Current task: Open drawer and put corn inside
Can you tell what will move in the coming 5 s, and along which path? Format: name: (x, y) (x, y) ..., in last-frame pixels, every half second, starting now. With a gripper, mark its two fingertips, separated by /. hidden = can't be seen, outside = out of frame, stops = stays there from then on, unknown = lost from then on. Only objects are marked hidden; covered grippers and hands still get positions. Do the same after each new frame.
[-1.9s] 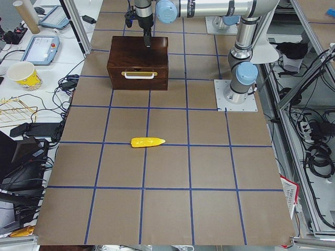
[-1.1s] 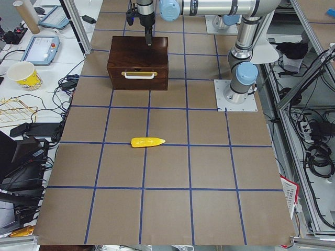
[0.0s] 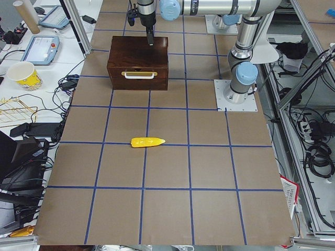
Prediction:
robot's left gripper: (152, 48)/(152, 38) (152, 48)/(152, 38) (152, 48)/(152, 38) (150, 50)/(149, 39) (146, 61)/(145, 49) (142, 76)/(142, 62) (139, 89)/(141, 75) (137, 92)/(139, 78) (136, 92)/(137, 77) (133, 87)/(135, 72) (132, 89)/(134, 74)

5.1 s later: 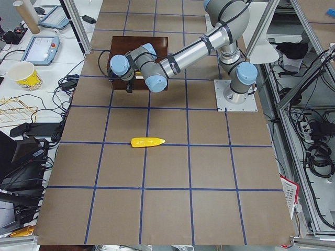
wooden drawer with white handle: (138, 72) (138, 73) (138, 73) (138, 74) (138, 74) (138, 75) (138, 76) (138, 77) (138, 78) stops
robot's left gripper: (133, 89)/(134, 74) (134, 90)/(136, 75) (135, 92)/(137, 77) (135, 93)/(137, 79) (134, 94)/(136, 80) (133, 97)/(136, 83) (133, 98)/(135, 84) (133, 101)/(135, 87) (133, 103)/(136, 89) (133, 105)/(136, 91) (133, 107)/(136, 93)

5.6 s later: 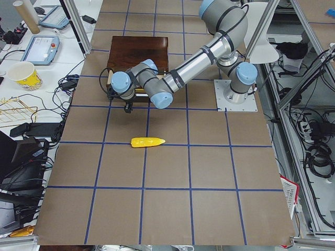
yellow corn cob: (147, 142) (147, 142) (147, 142) (147, 142) (147, 142) (147, 142) (147, 142) (147, 142) (147, 142) (145, 141) (139, 128)
robot's left gripper: (131, 109)/(134, 95) (131, 111)/(134, 96) (131, 113)/(134, 98) (131, 110)/(135, 95) (135, 119)/(137, 104) (141, 132)/(141, 117) (141, 144)/(141, 129) (140, 148)/(141, 133) (141, 148)/(141, 138) (139, 144)/(139, 139) (132, 133)/(133, 130)

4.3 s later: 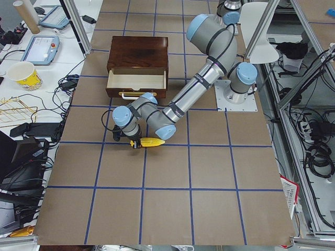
yellow corn cob: (147, 142) (142, 137) (136, 118) (135, 103) (134, 88) (134, 78) (136, 80) (137, 82) stops
robot's left gripper: (140, 146)/(141, 140) (135, 140)/(136, 136) (128, 119)/(129, 115) (125, 90)/(126, 87) (124, 76)/(125, 73) (128, 81)/(128, 77) (130, 83)/(131, 80) (131, 84)/(131, 80) (130, 87)/(132, 78) (128, 85)/(131, 71) (131, 68)/(132, 55)

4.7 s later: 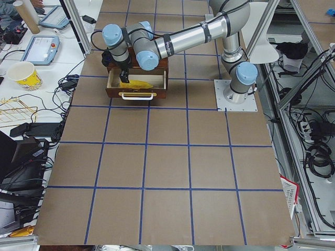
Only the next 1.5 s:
robot's left gripper: (128, 81)/(131, 67) (133, 61)/(134, 48) (141, 47)/(142, 36) (146, 46)/(147, 35)

